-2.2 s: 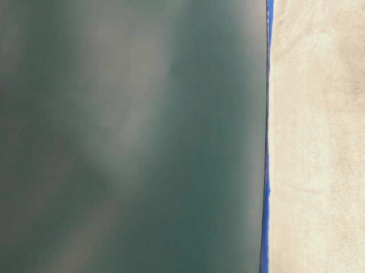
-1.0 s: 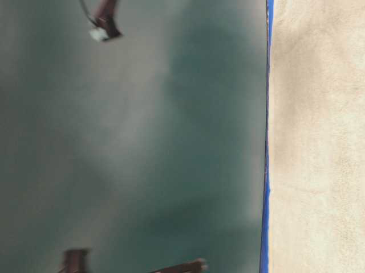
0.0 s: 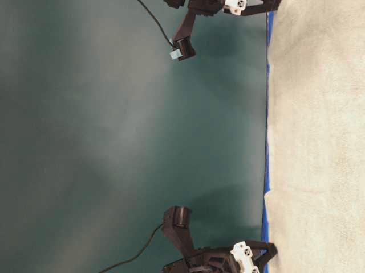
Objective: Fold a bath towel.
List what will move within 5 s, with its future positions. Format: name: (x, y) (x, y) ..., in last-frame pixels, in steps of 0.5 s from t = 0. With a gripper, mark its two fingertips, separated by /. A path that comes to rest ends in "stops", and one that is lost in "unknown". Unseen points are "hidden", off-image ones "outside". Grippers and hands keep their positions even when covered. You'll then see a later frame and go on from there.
pale green bath towel: (322, 136) (312, 136) (303, 136) (310, 137) (342, 139) (356, 141) (359, 152) (362, 163) stops
left gripper: (277, 251)/(274, 245) (258, 259)/(256, 255) (240, 267)/(238, 266) (229, 272)/(227, 272) outside outside outside outside outside outside outside
right gripper: (278, 7)/(281, 1) (255, 5)/(256, 1) (233, 2)/(231, 0) (219, 1)/(216, 0) outside outside outside outside outside outside outside

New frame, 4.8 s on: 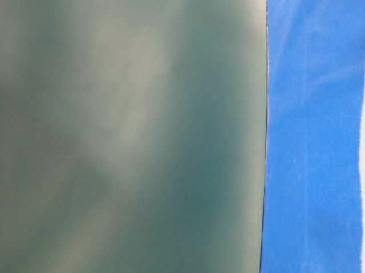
pale green bath towel: (363, 165) (363, 165) (321, 152) (279, 139) (246, 144) (230, 156) (187, 143) (203, 136) (277, 134) (311, 125) (322, 122)
right gripper: outside outside outside outside (132, 24)/(134, 20) (124, 47)/(127, 43) outside outside (170, 33)/(172, 29) (219, 71)/(217, 66) (230, 37)/(228, 32)

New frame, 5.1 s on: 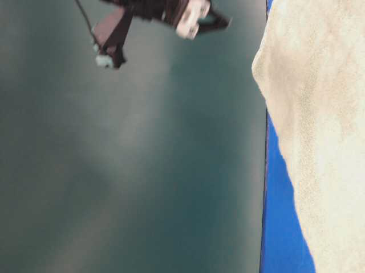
pale green bath towel: (322, 122) (322, 122) (322, 122) (322, 122) (322, 126) (327, 150) (327, 154) stops
right gripper: (230, 24)/(228, 19) (253, 15)/(251, 12) (276, 5)/(274, 4) (285, 2)/(284, 0) (286, 23)/(286, 18) (326, 153)/(322, 144) (332, 176)/(324, 162) (305, 168)/(290, 140) (245, 102)/(233, 80) (244, 89)/(233, 69) (248, 81)/(236, 63)

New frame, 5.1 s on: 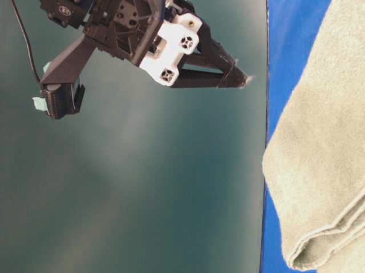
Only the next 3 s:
pale green bath towel: (325, 154) (325, 154) (322, 151) (318, 148) (314, 146) (313, 144) (312, 142)
left gripper: outside outside outside outside (283, 66)/(277, 52) (261, 74)/(246, 63) (234, 84)/(207, 77)

